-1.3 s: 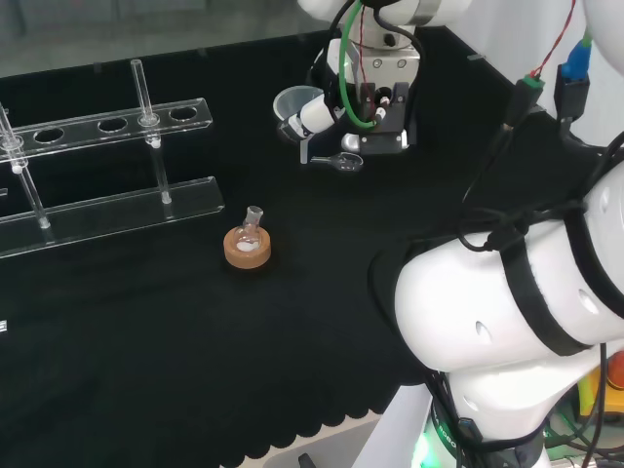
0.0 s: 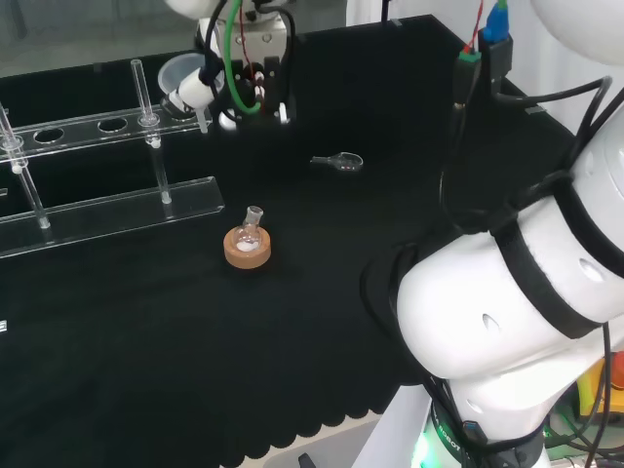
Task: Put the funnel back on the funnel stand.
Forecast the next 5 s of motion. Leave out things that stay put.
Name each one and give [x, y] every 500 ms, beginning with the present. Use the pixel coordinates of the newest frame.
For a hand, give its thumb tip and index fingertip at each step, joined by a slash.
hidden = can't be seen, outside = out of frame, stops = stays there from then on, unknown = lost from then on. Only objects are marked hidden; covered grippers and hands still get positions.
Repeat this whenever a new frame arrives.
translucent plastic funnel: [187, 84] [186, 68] [181, 56] [174, 48] [163, 57] [172, 62] [171, 69] [167, 76] [170, 80] [173, 82] [177, 100]
robot hand: [170, 106]/[202, 64] [167, 87]/[200, 49] [163, 71]/[195, 37] [159, 61]/[190, 28] [147, 71]/[178, 37] [157, 77]/[187, 43] [159, 84]/[185, 48] [156, 92]/[180, 55] [160, 96]/[181, 59] [165, 98]/[183, 61] [163, 101]/[180, 57]

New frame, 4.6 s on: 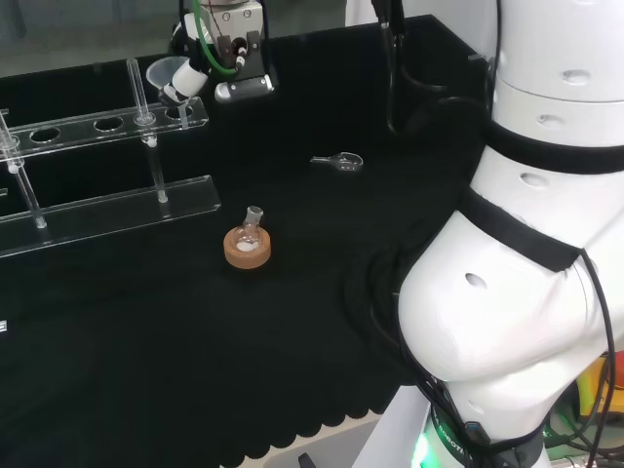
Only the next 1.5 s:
translucent plastic funnel: [174, 83] [177, 104] stops
robot hand: [166, 98]/[183, 61] [163, 101]/[179, 56] [164, 80]/[182, 31] [166, 62]/[184, 12]

